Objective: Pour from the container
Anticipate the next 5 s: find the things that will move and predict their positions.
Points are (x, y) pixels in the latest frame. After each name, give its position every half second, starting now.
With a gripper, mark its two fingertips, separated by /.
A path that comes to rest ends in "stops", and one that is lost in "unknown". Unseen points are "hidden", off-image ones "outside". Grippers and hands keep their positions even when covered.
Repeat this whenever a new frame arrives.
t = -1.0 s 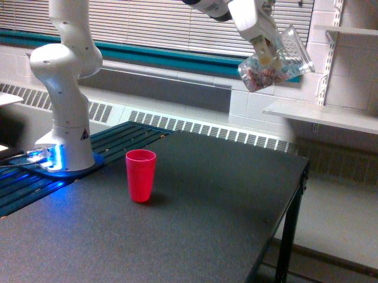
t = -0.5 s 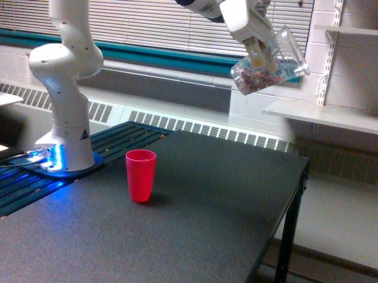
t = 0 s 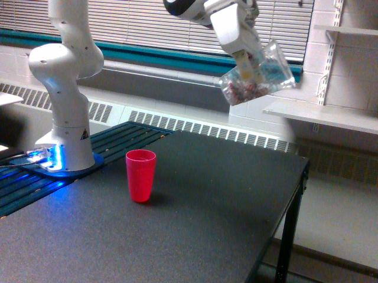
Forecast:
clear plastic cup: (258, 77) (232, 82) (212, 80) (201, 78) (188, 83) (169, 85) (154, 87) (145, 86) (137, 84) (130, 83) (125, 84)
small wrapped candies: (245, 91) (220, 96) (201, 91) (190, 90) (178, 93) (158, 94) (144, 94) (134, 92) (127, 89) (121, 89) (118, 90)
gripper: (255, 85)/(256, 86) (231, 91)/(232, 92) (212, 88)/(213, 88) (202, 87)/(202, 87) (188, 89)/(189, 90) (169, 92)/(170, 92) (155, 92)/(156, 92) (145, 91)/(146, 91) (137, 88)/(138, 88) (129, 88)/(131, 88) (125, 88)/(126, 88)

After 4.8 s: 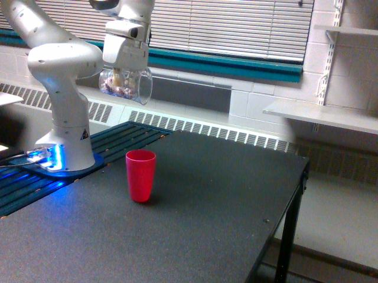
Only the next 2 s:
clear plastic cup: (126, 84) (123, 83) (120, 83) (117, 83) (114, 81)
small wrapped candies: (118, 89) (119, 92) (120, 95) (120, 97) hidden
gripper: (126, 88)/(127, 88) (123, 88)/(124, 88) (120, 88)/(121, 88) (116, 87)/(117, 87) (113, 85)/(114, 85)

